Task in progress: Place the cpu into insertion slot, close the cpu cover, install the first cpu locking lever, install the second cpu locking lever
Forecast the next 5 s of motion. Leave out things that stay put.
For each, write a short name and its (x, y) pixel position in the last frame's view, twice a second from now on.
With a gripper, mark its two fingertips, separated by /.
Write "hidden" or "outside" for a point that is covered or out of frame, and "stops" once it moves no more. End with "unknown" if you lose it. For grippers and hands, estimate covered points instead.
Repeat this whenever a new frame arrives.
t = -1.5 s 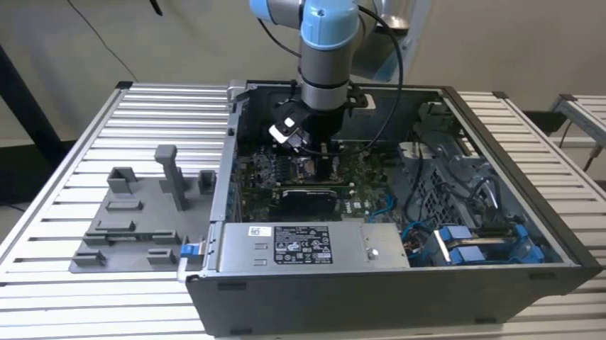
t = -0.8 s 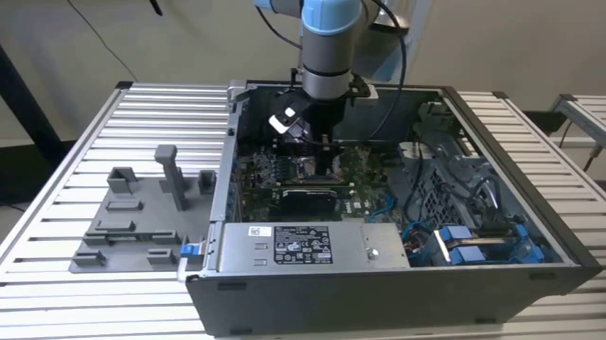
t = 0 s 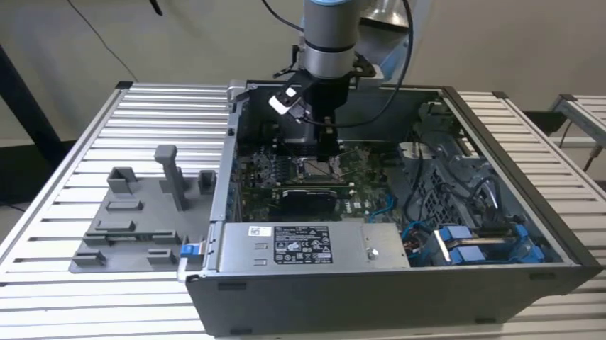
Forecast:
gripper: (323, 162)/(319, 141) (324, 155)/(320, 134) (324, 154)/(320, 134) (324, 154)/(320, 134) (323, 151)/(320, 140) (322, 148)/(321, 143) (322, 146)/(322, 145) (333, 145)/(333, 145) (344, 145)/(344, 145) (351, 145)/(351, 145) (357, 146)/(357, 145)

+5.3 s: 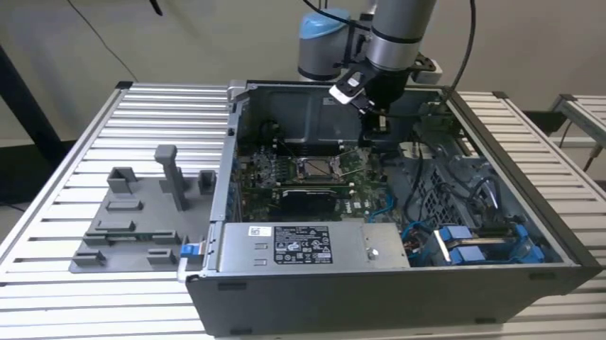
gripper: (363, 146)/(363, 146) (369, 147)/(369, 147) (376, 150)/(376, 150) (379, 153)/(378, 153) (377, 155)/(377, 154) (376, 157)/(376, 157) (375, 161)/(375, 160) (374, 163)/(374, 163) (371, 163)/(371, 163) (368, 163)/(368, 162) (365, 161)/(365, 161)

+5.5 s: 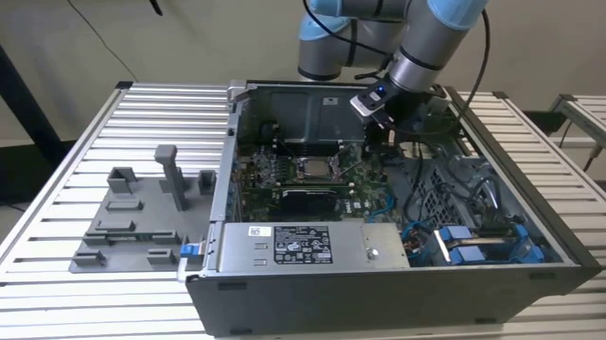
metal CPU socket cover: (347, 160) (347, 158) (346, 158) (343, 157) (339, 157) (336, 156) (329, 160) (319, 167) stops
gripper: (365, 157)/(365, 157) (365, 153)/(365, 153) (363, 149)/(363, 148) (359, 147)/(359, 147) (354, 146)/(354, 146) (346, 146)/(346, 145) (339, 145)/(339, 145) (332, 146)/(332, 145) (325, 146)/(325, 145) (318, 146)/(318, 145) (314, 145)/(314, 145)

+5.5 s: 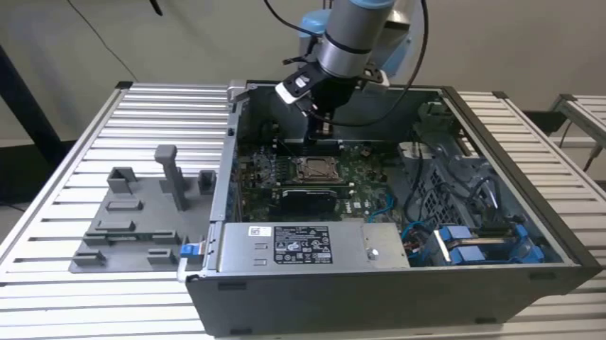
gripper: (309, 145)/(309, 145) (304, 145)/(304, 145) (299, 145)/(298, 145) (295, 144)/(295, 144) (291, 143)/(291, 143) (286, 143)/(286, 143) stops

